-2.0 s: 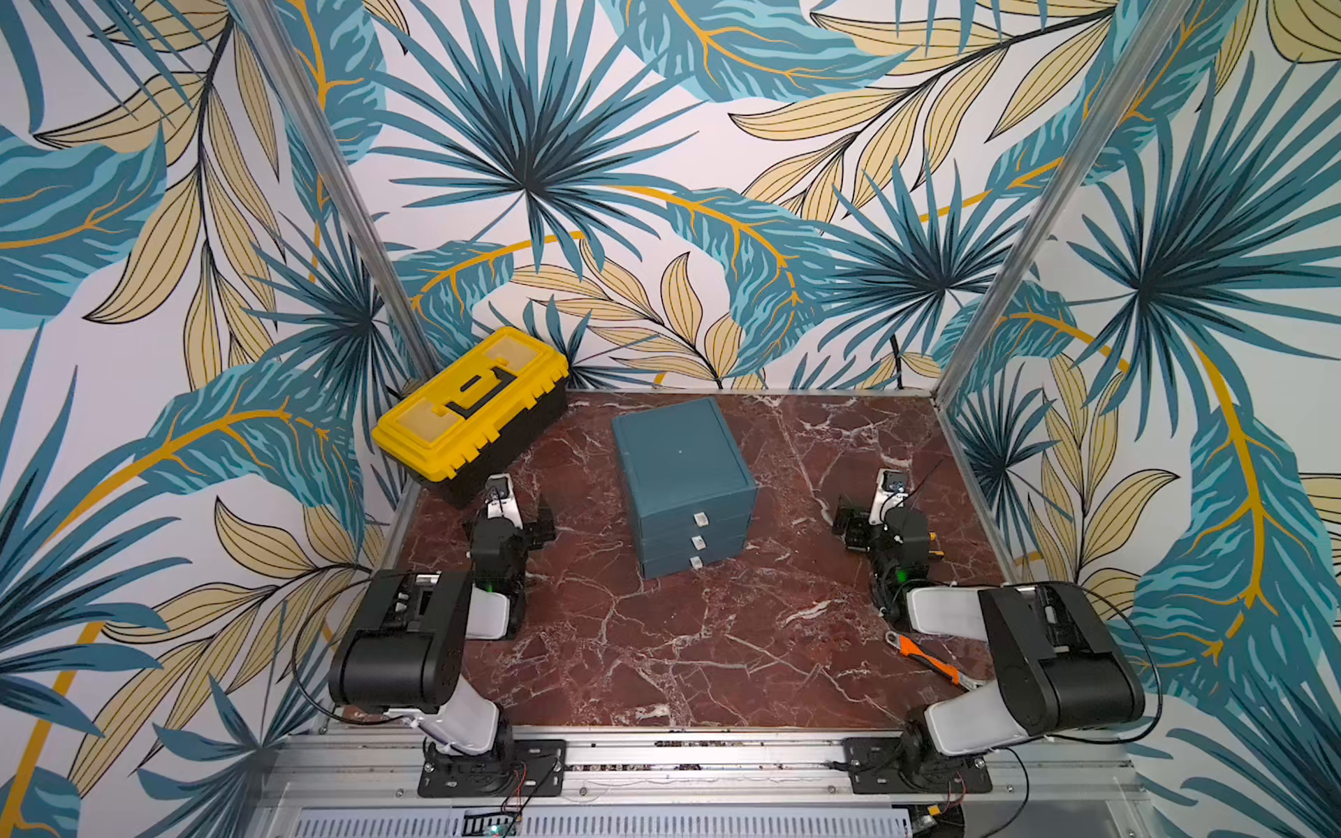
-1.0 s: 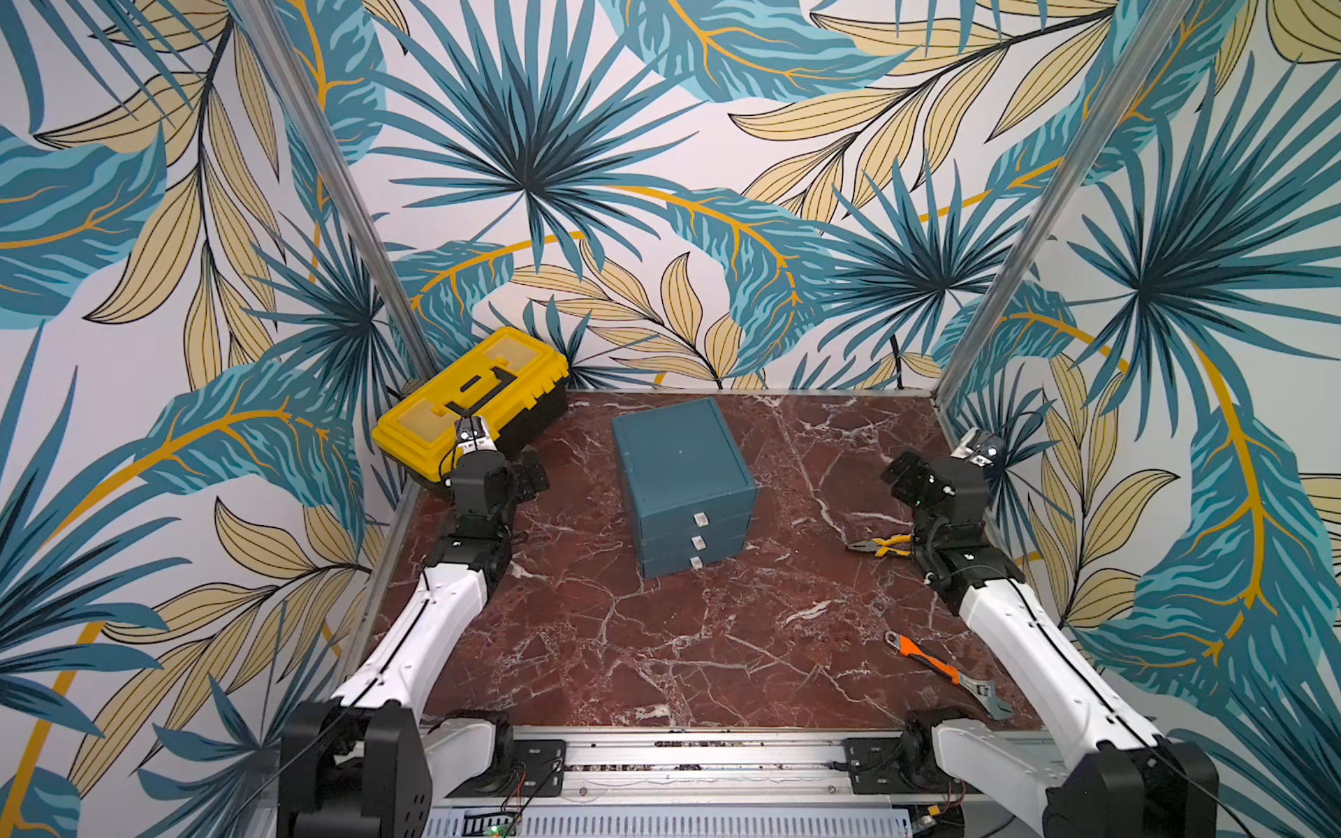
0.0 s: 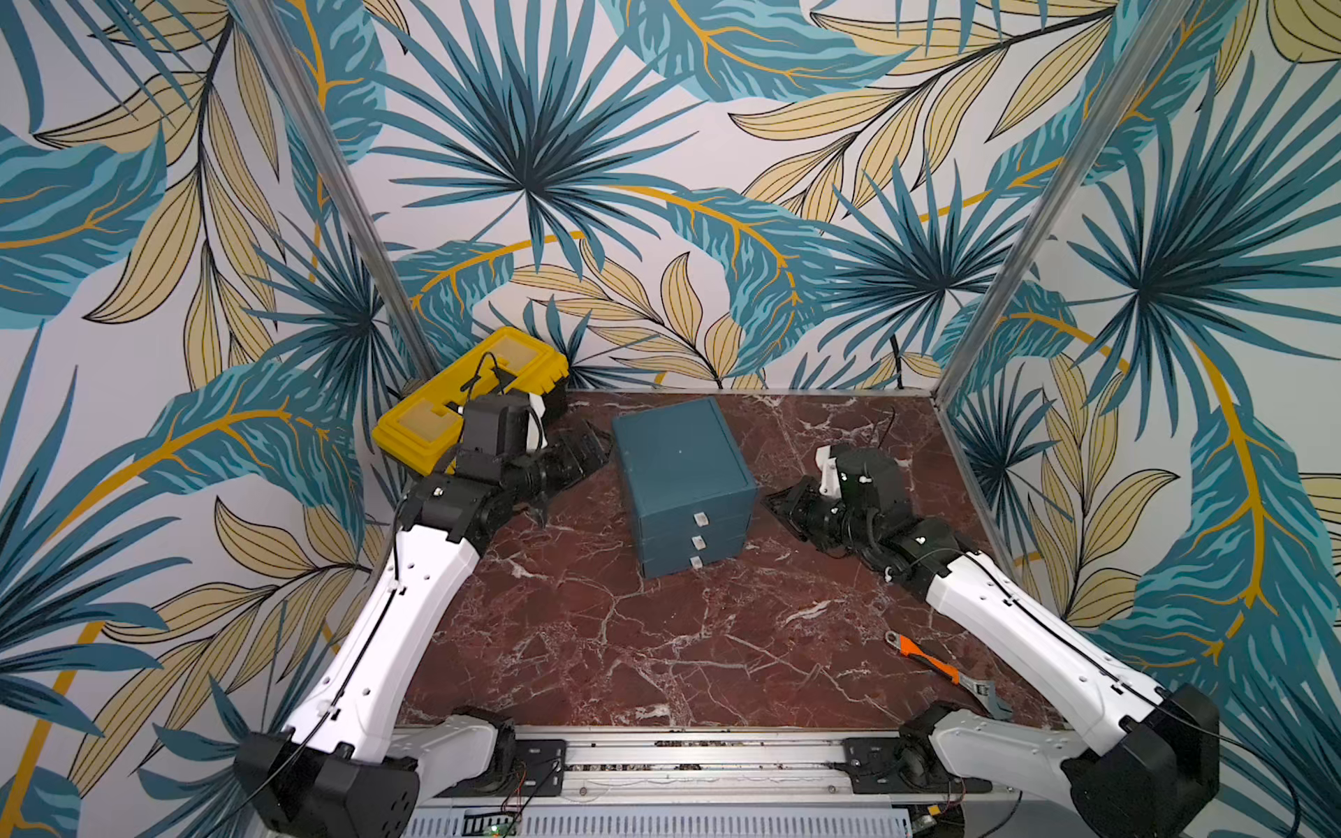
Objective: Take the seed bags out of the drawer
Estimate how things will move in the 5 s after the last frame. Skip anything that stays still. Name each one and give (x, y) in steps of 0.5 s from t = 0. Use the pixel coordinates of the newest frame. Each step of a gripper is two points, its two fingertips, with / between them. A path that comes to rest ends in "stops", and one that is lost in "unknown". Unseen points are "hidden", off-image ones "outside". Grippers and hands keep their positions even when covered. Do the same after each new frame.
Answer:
robot's left gripper: (572, 469)/(614, 438) (593, 407)/(616, 393) (613, 407)/(631, 392) (614, 423)/(632, 408) (606, 449)/(625, 431) (552, 471)/(590, 442) (591, 511)/(630, 478) (609, 506)/(644, 474) (620, 503)/(652, 472) (628, 503)/(653, 475) (632, 500)/(652, 477)
robot's right gripper: (763, 500)/(766, 503) (747, 517)/(749, 518) (735, 518)/(736, 519) (741, 521)/(743, 521) (743, 524)/(744, 525) (746, 529)/(759, 536) (745, 530)/(759, 547) (733, 515)/(743, 531) (724, 517)/(732, 530) (725, 519)/(728, 524) (737, 533)/(737, 533)

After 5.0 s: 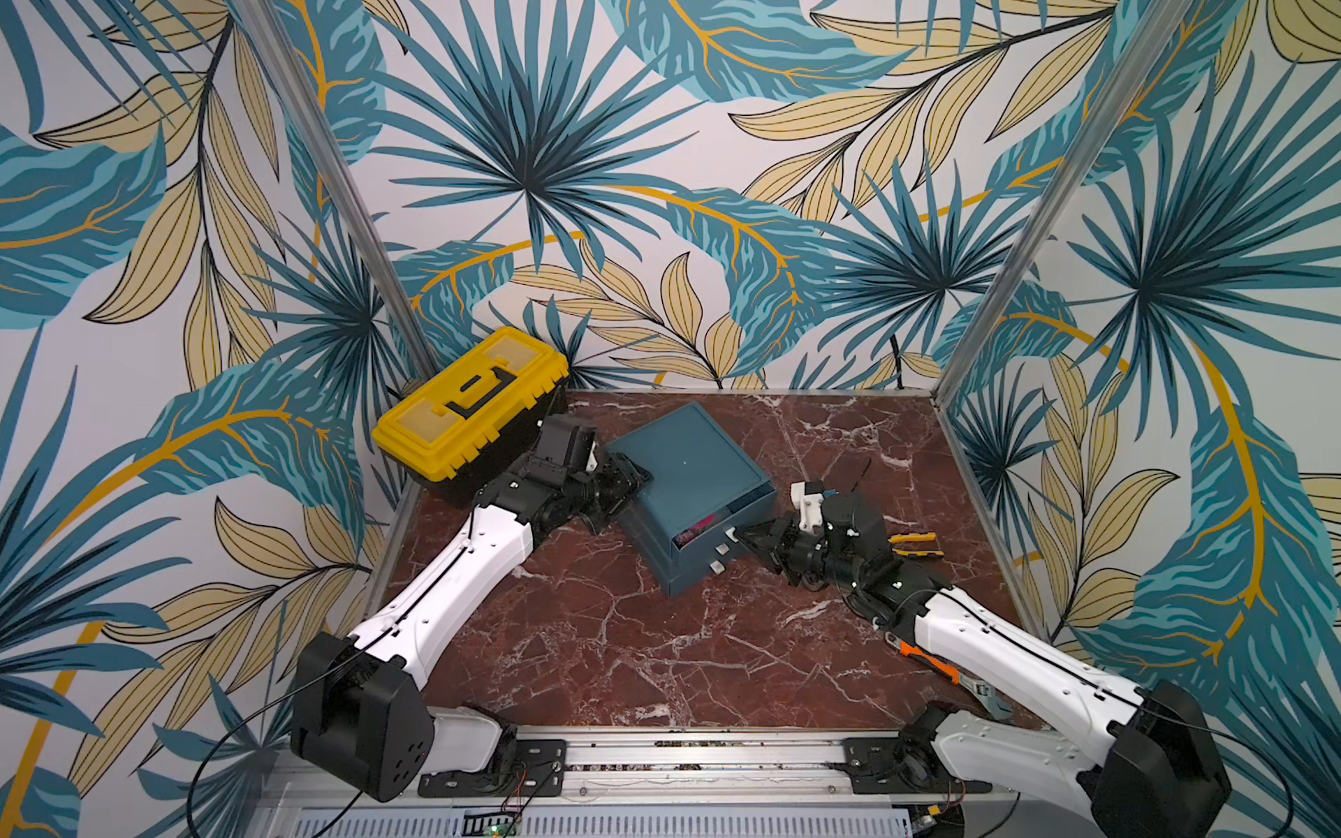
teal drawer with white tab: (698, 492) (725, 528) (735, 543) (744, 553) stops
pink flower seed bag: (679, 503) (706, 534) (717, 549) (725, 557) stops
robot's right gripper: (737, 533)/(737, 533) (762, 568)/(762, 569) (773, 584)/(773, 585) (782, 593)/(782, 594) (791, 601)/(807, 619) (843, 580)/(869, 590) (772, 528)/(798, 529) (751, 539)/(775, 535) (737, 544)/(761, 539) (735, 551)/(761, 544) (729, 552)/(749, 548)

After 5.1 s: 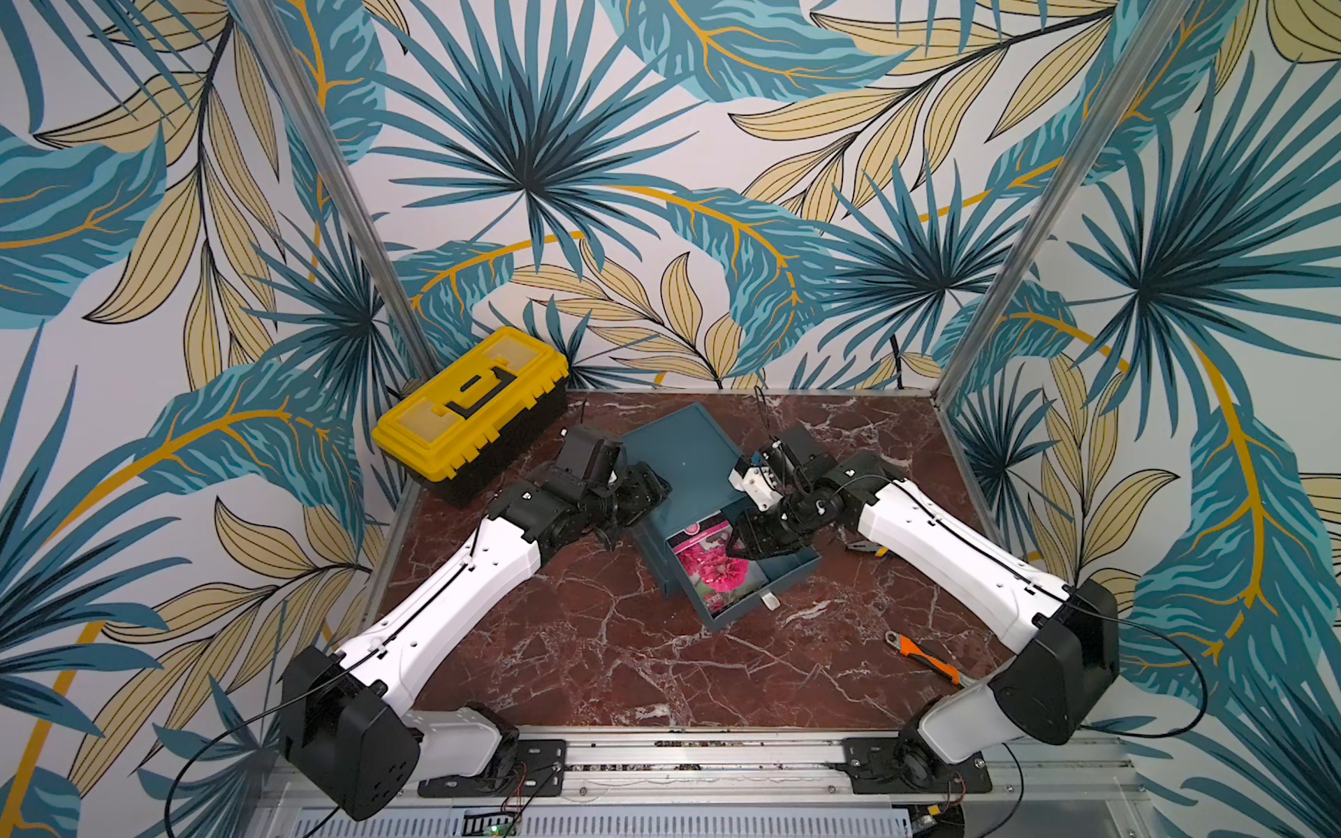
robot's right gripper: (728, 552)/(746, 549) (723, 552)/(733, 552) (717, 548)/(718, 548) (720, 540)/(721, 540) (729, 536)/(734, 538) (733, 533)/(746, 539) (735, 540)/(752, 546) (732, 549)/(750, 553) (728, 554)/(745, 558) (712, 550)/(725, 555) (721, 555)/(722, 555)

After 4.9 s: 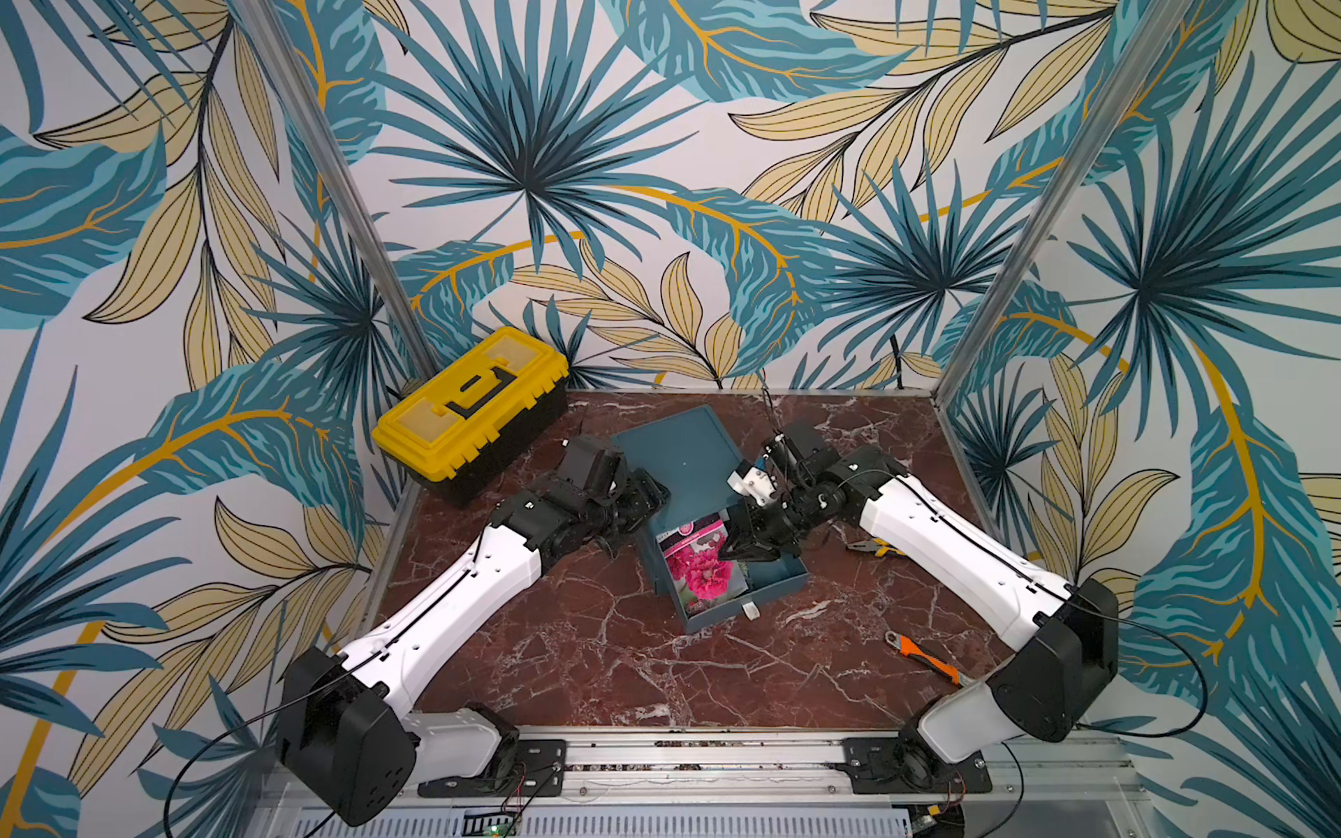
pink flower seed bag: (702, 561) (708, 547) (723, 529) (771, 492) (820, 437) (819, 458) (811, 488) (809, 497) (809, 497) hidden hidden
robot's right gripper: (720, 557)/(722, 557) (722, 537)/(723, 537) (740, 531)/(741, 531) (793, 506)/(793, 506) (845, 435)/(845, 435) (820, 477)/(821, 477) (836, 482)/(849, 488) (851, 436)/(869, 441) (786, 496)/(803, 497) (754, 532)/(774, 532) (756, 525)/(778, 525)

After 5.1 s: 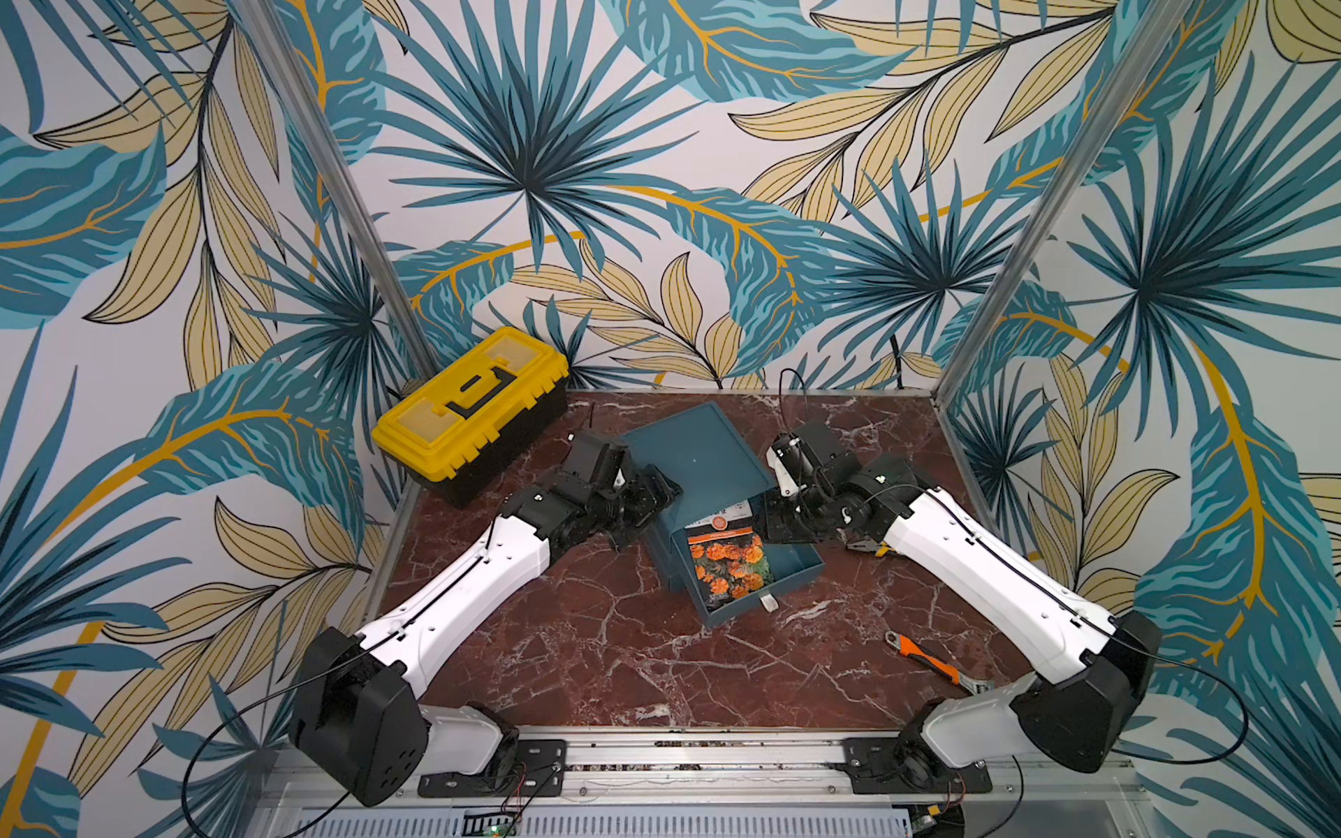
robot's right gripper: (754, 526)/(777, 526) (749, 532)/(772, 531) (746, 538)/(769, 536) (742, 540)/(765, 538) (727, 537)/(744, 537) (725, 537)/(733, 538) (731, 538)/(738, 538) (736, 533)/(737, 533) (738, 524)/(739, 524) (747, 524)/(748, 524) (755, 526)/(756, 526)

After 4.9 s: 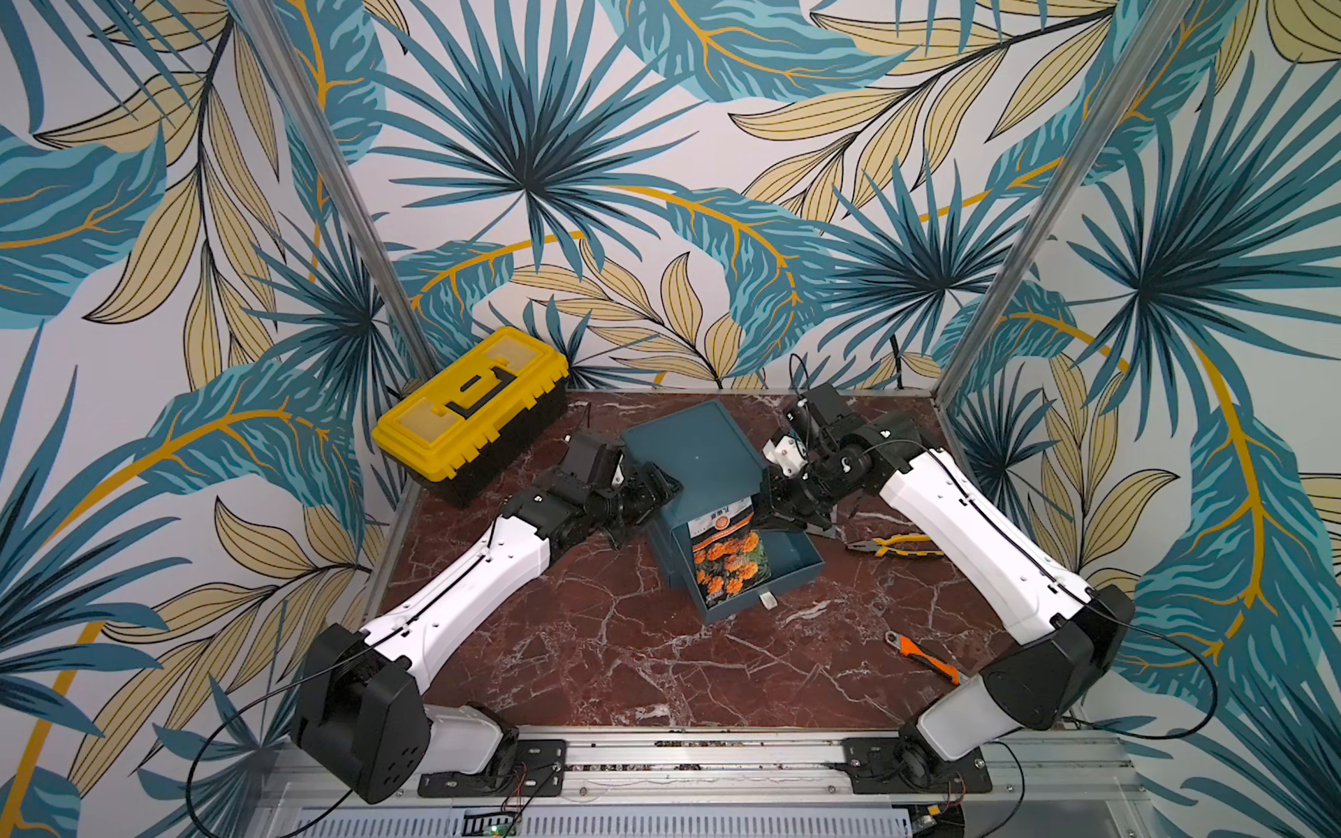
orange flower seed bag: (727, 551) (742, 547) (754, 551) (777, 545) (806, 489) (855, 443) (856, 440) (822, 469) (810, 481) (809, 493) (807, 496)
robot's right gripper: (752, 525)/(753, 526) (768, 524)/(770, 524) (778, 531)/(779, 531) (800, 520)/(801, 520) (836, 469)/(837, 469) (899, 419)/(901, 419) (885, 428)/(886, 428) (844, 456)/(845, 456) (830, 465)/(831, 465) (830, 481)/(831, 482) (842, 481)/(857, 491)

